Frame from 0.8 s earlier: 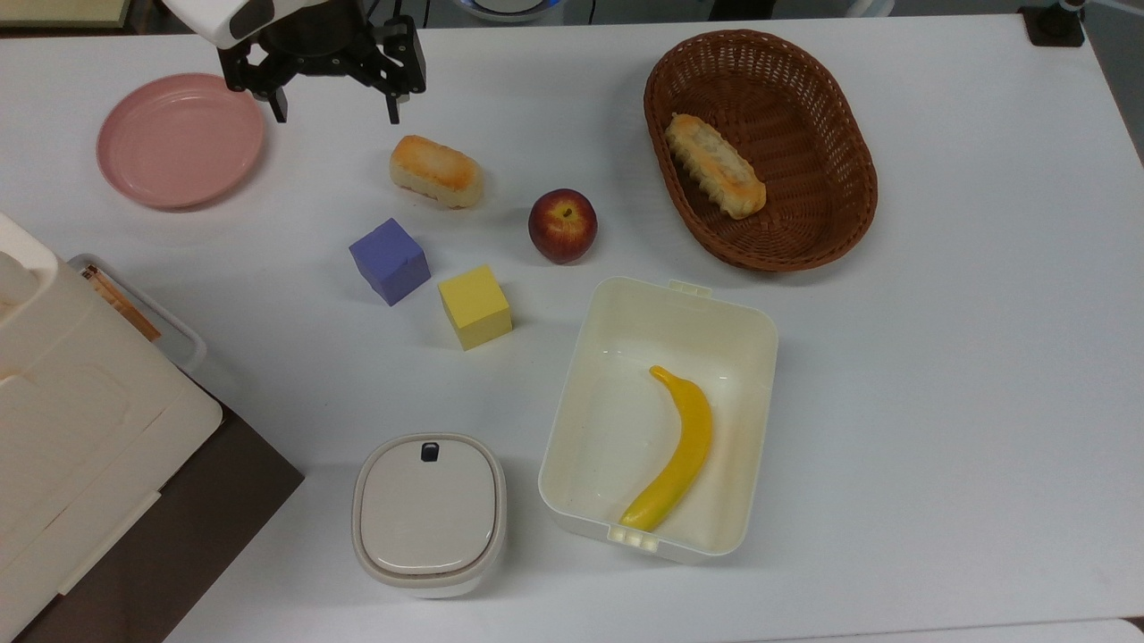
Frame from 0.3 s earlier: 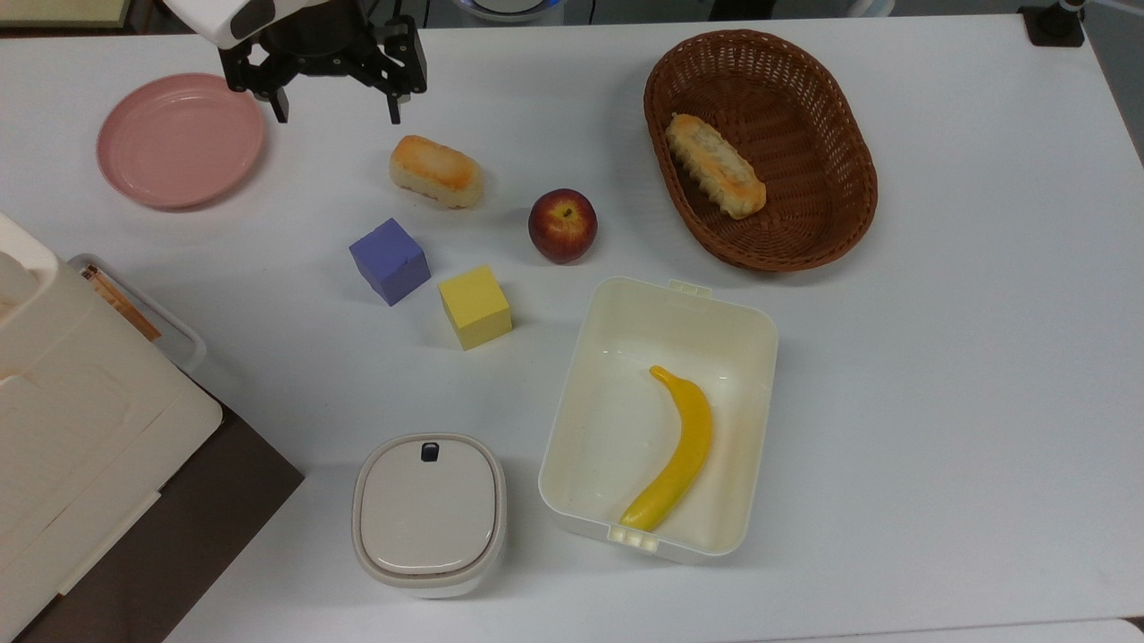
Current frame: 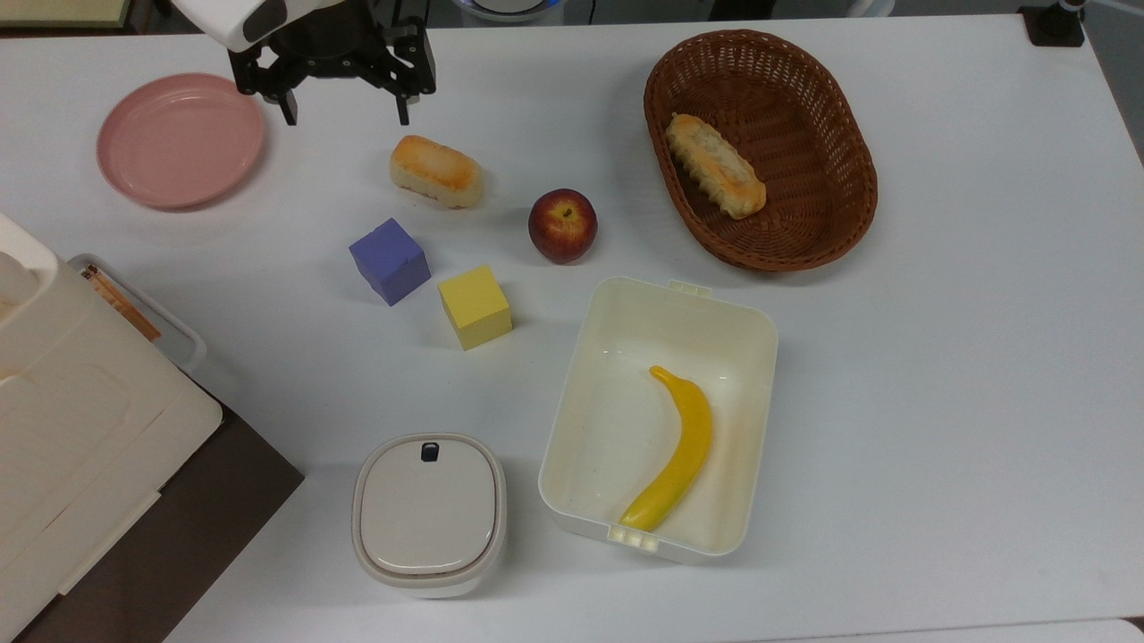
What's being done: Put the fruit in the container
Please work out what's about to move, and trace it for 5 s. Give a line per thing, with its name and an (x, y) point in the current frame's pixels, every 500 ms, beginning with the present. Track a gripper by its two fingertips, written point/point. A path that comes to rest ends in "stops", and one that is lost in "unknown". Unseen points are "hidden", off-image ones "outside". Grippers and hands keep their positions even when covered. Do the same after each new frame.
red apple: (563, 225) (563, 225) (563, 225) (563, 225) hidden hidden hidden (555, 220) (615, 305) (719, 369) (729, 375)
black two-finger gripper: (291, 123)/(404, 123) (355, 137)/(461, 131) (424, 161)/(524, 149) (499, 204)/(596, 188) (522, 227)/(610, 209) (529, 234)/(610, 218) (519, 220)/(597, 207) (516, 211)/(595, 204) (569, 279)/(662, 290) (581, 288)/(687, 302) (453, 192)/(555, 194)

